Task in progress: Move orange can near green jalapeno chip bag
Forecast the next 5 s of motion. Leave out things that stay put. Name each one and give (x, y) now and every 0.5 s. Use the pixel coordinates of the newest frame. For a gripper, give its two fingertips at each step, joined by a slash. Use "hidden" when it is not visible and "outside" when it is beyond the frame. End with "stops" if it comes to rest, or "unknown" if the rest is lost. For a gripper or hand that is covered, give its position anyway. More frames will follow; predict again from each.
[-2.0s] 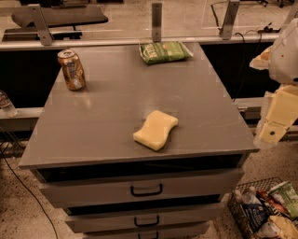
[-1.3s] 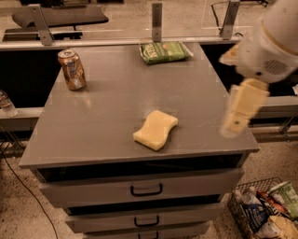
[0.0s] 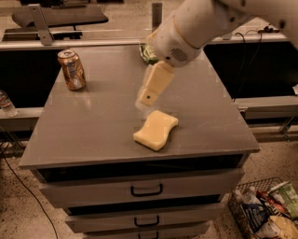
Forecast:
orange soda can: (72, 70) (72, 70) (72, 70) (72, 70) (72, 70) (73, 69) (77, 67) (85, 59) (86, 59) (92, 55) (121, 48)
robot gripper with yellow fingers: (141, 107)/(139, 96) (113, 97)/(112, 87) (90, 91)/(90, 81) (77, 90)/(77, 77) (65, 85)/(68, 72) (61, 80)/(65, 67) (67, 75)/(70, 65) (75, 66)/(78, 57) (75, 66)/(79, 57) (81, 61)/(85, 52) (108, 53)/(115, 45)

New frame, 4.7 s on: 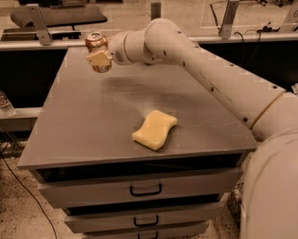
orange soda can: (99, 52) (132, 45) (146, 40) (155, 35) (177, 24) (198, 21) (201, 30) (199, 38) (197, 42) (196, 46) (195, 50)
robot gripper with yellow fingers: (87, 58)/(92, 49) (119, 51)/(127, 43) (132, 46)/(142, 38) (142, 40)/(152, 32) (164, 30)/(175, 22) (185, 25)/(196, 18) (188, 34)/(199, 26) (187, 41)/(197, 34) (185, 45)/(195, 38) (184, 48)/(194, 41) (179, 52)/(192, 42)

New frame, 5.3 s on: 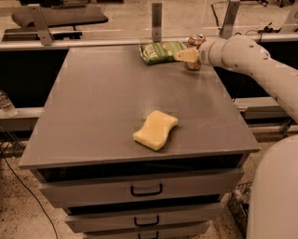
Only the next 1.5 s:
robot gripper with yellow fingers: (175, 56)/(189, 41) (176, 53)/(192, 38) (198, 39)/(211, 29) (215, 29)/(226, 21)

